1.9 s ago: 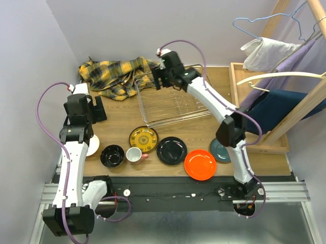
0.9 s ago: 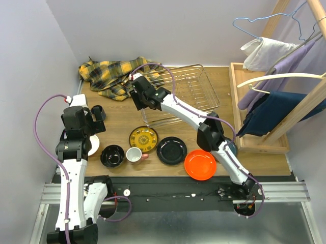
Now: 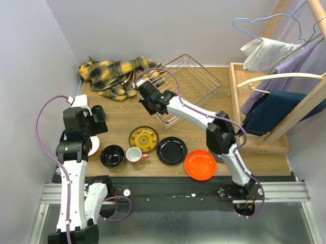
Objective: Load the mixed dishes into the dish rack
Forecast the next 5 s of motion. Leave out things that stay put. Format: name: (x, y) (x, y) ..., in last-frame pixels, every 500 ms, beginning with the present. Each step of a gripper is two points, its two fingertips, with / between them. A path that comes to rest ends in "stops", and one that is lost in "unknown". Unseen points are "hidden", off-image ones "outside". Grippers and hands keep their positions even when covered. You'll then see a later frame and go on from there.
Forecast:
wire dish rack: (179, 90) (184, 94) (183, 95) (185, 94) (186, 94) (185, 92) (183, 92) stops
robot's left gripper: (84, 125)/(103, 122) (90, 124)/(109, 122) (94, 121)/(112, 121) (100, 121)/(117, 121) (103, 121)/(120, 121) (104, 119)/(120, 119) (104, 117)/(120, 119) (93, 103)/(108, 109) (94, 108)/(105, 114) (96, 112)/(103, 116) (98, 110)/(103, 112)
robot's right gripper: (151, 109)/(151, 109) (170, 121)/(170, 121) (179, 123)/(179, 123) (191, 121)/(191, 121) (197, 122)/(197, 122) (193, 117)/(193, 117) (189, 121)/(189, 121) (185, 118)/(188, 105) (176, 120)/(179, 108) (174, 120)/(176, 108) (172, 120)/(174, 109)

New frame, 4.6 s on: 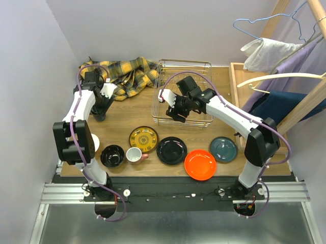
wire dish rack: (183, 93) (183, 93) (183, 93) (183, 96) (183, 98) stops
blue mug: (99, 114) (98, 113) (96, 112) (103, 104) (110, 96) (116, 89) (126, 88) (126, 82) hidden (148, 84) (147, 84)
robot's left gripper: (97, 112)/(104, 116) (98, 110)/(103, 112) (99, 113)/(99, 113) (100, 114)/(100, 114) (107, 98)/(107, 98) (116, 93)/(116, 93) (124, 95)/(124, 95) (130, 91)/(130, 91) (139, 88)/(139, 88) (146, 90)/(146, 90) (149, 91)/(149, 91)
robot's right gripper: (174, 120)/(176, 109) (172, 121)/(174, 110) (170, 123)/(171, 113) (172, 123)/(172, 123) (173, 131)/(173, 125) (153, 92)/(164, 82) (152, 76)/(158, 82) (149, 74)/(153, 85) (140, 75)/(146, 87) (137, 79)/(143, 91) (137, 80)/(142, 90)

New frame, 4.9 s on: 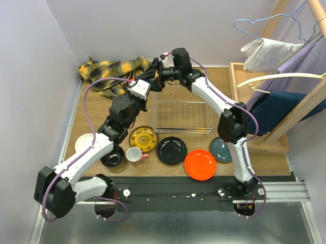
blue mug: (147, 84) (145, 84) (151, 83) (161, 79) (162, 76) (163, 74) (164, 73) (165, 76) (166, 78) stops
robot's left gripper: (149, 91)/(149, 91) (148, 92)/(153, 95) (134, 98)/(145, 106) (112, 99)/(125, 106) (113, 99)/(126, 106) (114, 99)/(127, 106) (115, 97)/(128, 105) (116, 98)/(129, 106) (117, 100)/(130, 108) (117, 99)/(130, 107) (124, 108)/(133, 120)
robot's right gripper: (137, 80)/(142, 90) (137, 81)/(142, 89) (144, 80)/(151, 84) (156, 75)/(164, 70) (156, 70)/(165, 62) (157, 69)/(166, 61) (159, 73)/(167, 66) (159, 77)/(167, 70) (159, 78)/(168, 71) (158, 78)/(168, 69) (163, 56)/(177, 47)

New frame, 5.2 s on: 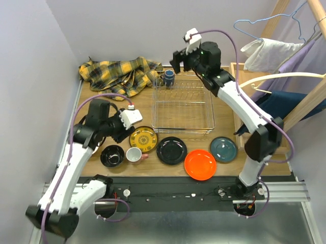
pink mug: (135, 156) (135, 156) (135, 156) (133, 155) (134, 130) (126, 98) (133, 96) (134, 96) (136, 95) (142, 85) (157, 74)
robot's left gripper: (126, 124)/(131, 134) (132, 143)/(134, 149) (129, 150)/(130, 154) (133, 148)/(133, 148) (129, 121)/(129, 121) (120, 99)/(120, 99) (127, 97)/(127, 97) (128, 97)/(128, 97) (130, 97)/(130, 97) (125, 93)/(134, 99) (114, 92)/(125, 100)
robot's right gripper: (170, 62)/(184, 54) (178, 99)/(191, 92) (178, 99)/(191, 93) (176, 102)/(189, 97) (167, 69)/(179, 68) (162, 86)/(164, 93) (150, 94)/(152, 101) (146, 99)/(147, 104) (145, 100)/(145, 102) (148, 95)/(148, 95) (163, 73)/(163, 73)

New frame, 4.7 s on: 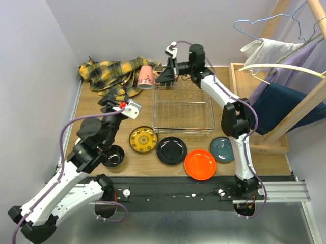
pink mug: (147, 77) (164, 71) (177, 68) (181, 68) (178, 68) (172, 68) (172, 68) (182, 65) (182, 69) (182, 75) (182, 78)
robot's left gripper: (116, 88)/(128, 95) (116, 97)/(126, 105) (119, 104)/(128, 112) (120, 105)/(129, 113) (121, 105)/(130, 114) (121, 108)/(131, 116) (121, 109)/(130, 117) (121, 109)/(131, 116) (122, 109)/(132, 117) stops
robot's right gripper: (155, 83)/(155, 83) (167, 77)/(167, 77) (187, 69)/(187, 69) (187, 71)/(187, 71) (190, 71)/(190, 71) (180, 69)/(180, 69) (181, 67)/(181, 67) (190, 66)/(190, 66) (189, 70)/(189, 70) (188, 79)/(188, 79) (189, 82)/(192, 74)

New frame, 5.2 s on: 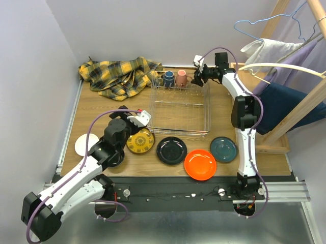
black bowl with beige outside: (113, 156) (113, 156) (113, 156) (118, 145) (126, 131) (144, 115) (182, 102) (199, 110) (199, 115) (192, 113) (185, 112)
robot's left gripper: (122, 107)/(134, 117) (122, 108)/(135, 120) (121, 141)/(125, 149) (120, 158)/(122, 166) (120, 159)/(120, 159) (149, 121)/(149, 121) (186, 101)/(186, 101) (203, 108)/(203, 108) (201, 114)/(201, 114) (193, 110)/(193, 110) (176, 105)/(179, 104)
robot's right gripper: (191, 82)/(194, 73) (191, 69)/(196, 57) (179, 98)/(183, 86) (181, 99)/(186, 87) (181, 99)/(187, 88) (187, 88)/(199, 81) (199, 80)/(215, 75) (202, 85)/(218, 80) (201, 85)/(216, 80) (198, 87)/(214, 81) (197, 88)/(212, 82)

